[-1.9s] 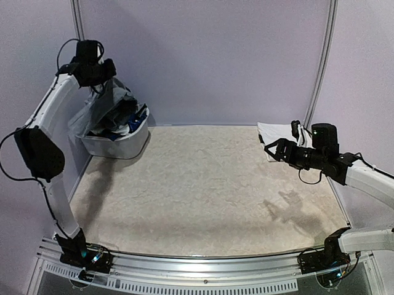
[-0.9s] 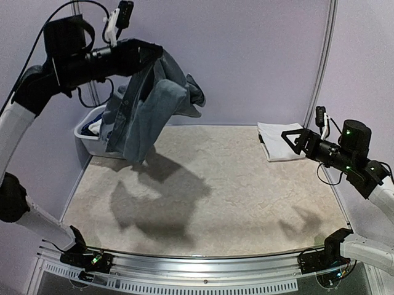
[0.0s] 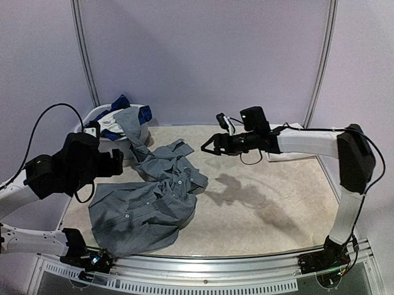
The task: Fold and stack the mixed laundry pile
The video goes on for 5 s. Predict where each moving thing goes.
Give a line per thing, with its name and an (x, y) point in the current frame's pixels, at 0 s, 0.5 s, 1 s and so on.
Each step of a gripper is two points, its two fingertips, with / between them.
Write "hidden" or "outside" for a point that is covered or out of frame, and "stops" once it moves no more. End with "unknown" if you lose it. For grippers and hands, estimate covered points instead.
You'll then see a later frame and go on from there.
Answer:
gray button-up shirt: (149, 197) (149, 197) (149, 197) (151, 197) (158, 194) (187, 188) (226, 188) (225, 192) (225, 192) (224, 191) (219, 181)
robot's left gripper: (98, 156)/(123, 155) (94, 178)/(118, 178) (93, 181)/(117, 180) (93, 183)/(116, 182) (110, 184)/(129, 186) (137, 186)/(155, 194) (160, 204)/(179, 223) (195, 230)/(208, 256) (206, 230)/(215, 251) (214, 229)/(214, 229) (185, 160)/(185, 160)
robot's right gripper: (201, 150)/(214, 151) (177, 158)/(189, 158) (173, 162)/(183, 163) (171, 167)/(171, 167) (192, 142)/(192, 142) (261, 146)/(261, 146) (284, 144)/(294, 146) (279, 147)/(299, 150) (280, 156)/(299, 159) (278, 167)/(297, 169) (268, 181)/(288, 180)

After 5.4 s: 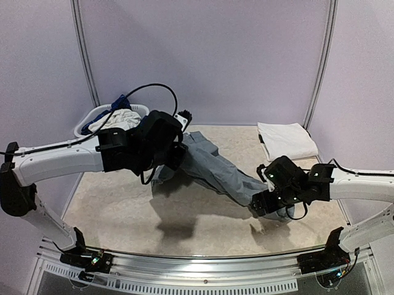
gray button-up shirt: (214, 173) (207, 173) (202, 171) (200, 170) (209, 159) (211, 161) (206, 178) (206, 182) stops
robot's left gripper: (179, 146)/(179, 146) (176, 137)/(176, 137) (174, 125)/(174, 125) (173, 128)/(173, 128) (159, 120)/(159, 120) (143, 94)/(143, 94) (159, 139)/(159, 139) (153, 143)/(162, 144) (145, 132)/(165, 136) (139, 176)/(158, 184) (139, 194)/(156, 199)
robot's right gripper: (252, 206)/(271, 199) (243, 194)/(263, 185) (224, 206)/(241, 196) (224, 211)/(233, 206) (239, 185)/(239, 185) (269, 120)/(269, 120) (252, 156)/(253, 156) (241, 140)/(254, 141) (244, 140)/(261, 139) (237, 170)/(253, 167) (241, 169)/(257, 166)

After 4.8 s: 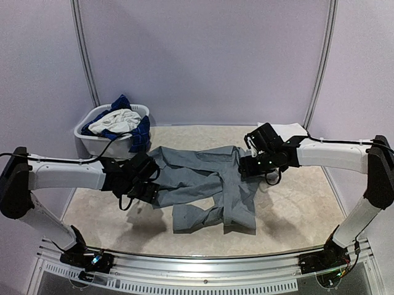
gray button-up shirt: (206, 184) (206, 184) (206, 184) (206, 183) (218, 183) (217, 187) (212, 190) (212, 190) (212, 189) (211, 187) (211, 183)
robot's left gripper: (138, 188)/(156, 194) (140, 198)/(157, 203) (148, 201)/(160, 204) (154, 203)/(154, 203) (137, 204)/(137, 204) (130, 204)/(139, 206) (157, 184)/(171, 191) (208, 216)/(218, 226) (223, 218)/(233, 227) (229, 221)/(229, 221) (235, 155)/(235, 155)
robot's right gripper: (239, 170)/(255, 167) (244, 170)/(261, 167) (244, 172)/(256, 169) (249, 168)/(249, 168) (272, 124)/(272, 124) (273, 144)/(282, 145) (276, 129)/(291, 132) (277, 148)/(292, 150) (280, 146)/(295, 149) (281, 148)/(296, 151) (279, 154)/(294, 157)

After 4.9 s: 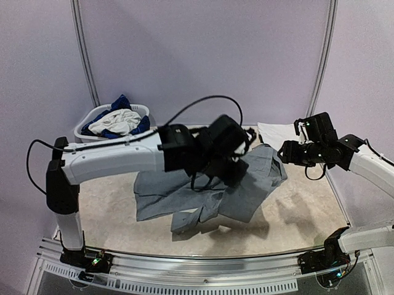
gray button-up shirt: (211, 185) (214, 172) (209, 178) (207, 179) (205, 179) (205, 179) (205, 179) (205, 179) (209, 179) (214, 186) (216, 191)
robot's left gripper: (239, 170)/(239, 170) (226, 101)/(226, 101) (204, 98)/(204, 98) (173, 85)/(192, 85) (162, 84)/(184, 84) (131, 178)/(148, 179) (127, 203)/(140, 203) (142, 212)/(144, 212) (138, 201)/(138, 201) (130, 207)/(136, 208) (152, 177)/(163, 179)
robot's right gripper: (278, 154)/(293, 157) (281, 153)/(296, 156) (276, 155)/(290, 158) (270, 153)/(285, 156) (264, 165)/(278, 167) (269, 187)/(282, 190) (267, 186)/(279, 189) (267, 185)/(267, 185) (284, 182)/(284, 182) (300, 187)/(302, 188) (297, 185)/(309, 189)

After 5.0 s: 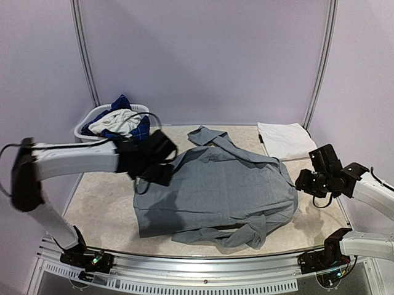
robot's left gripper: (162, 175)/(172, 178) (196, 167)/(203, 168) (187, 164)/(193, 165) (178, 153)/(184, 154) (170, 141)/(176, 142) (170, 126)/(179, 128) (148, 164)/(163, 168) (125, 205)/(139, 209) (127, 225)/(139, 229) (136, 232)/(145, 235) (141, 227)/(141, 227)
robot's right gripper: (296, 182)/(308, 186) (256, 169)/(266, 171) (235, 179)/(243, 180) (232, 183)/(241, 185) (232, 182)/(240, 184) (236, 160)/(246, 162) (261, 180)/(274, 181) (282, 198)/(297, 201) (281, 203)/(296, 206) stops

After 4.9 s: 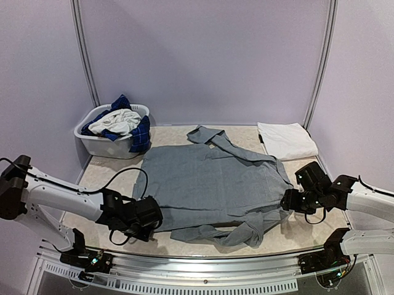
robot's left gripper: (145, 231)/(145, 231) (136, 217)/(136, 217) (134, 217)/(134, 217) (133, 217)/(133, 217) (125, 210)/(125, 210) (127, 205)/(127, 205) (127, 197)/(127, 197) (133, 196)/(133, 196) (138, 192)/(138, 192) (130, 192)/(136, 194) (140, 183)/(159, 195)
robot's right gripper: (281, 203)/(296, 206) (281, 209)/(294, 212) (268, 219)/(278, 222) (274, 221)/(275, 221) (288, 204)/(288, 204) (283, 197)/(283, 197) (278, 176)/(278, 176) (274, 178)/(274, 178) (281, 189)/(282, 189) (273, 197)/(274, 197) (259, 196)/(269, 198)

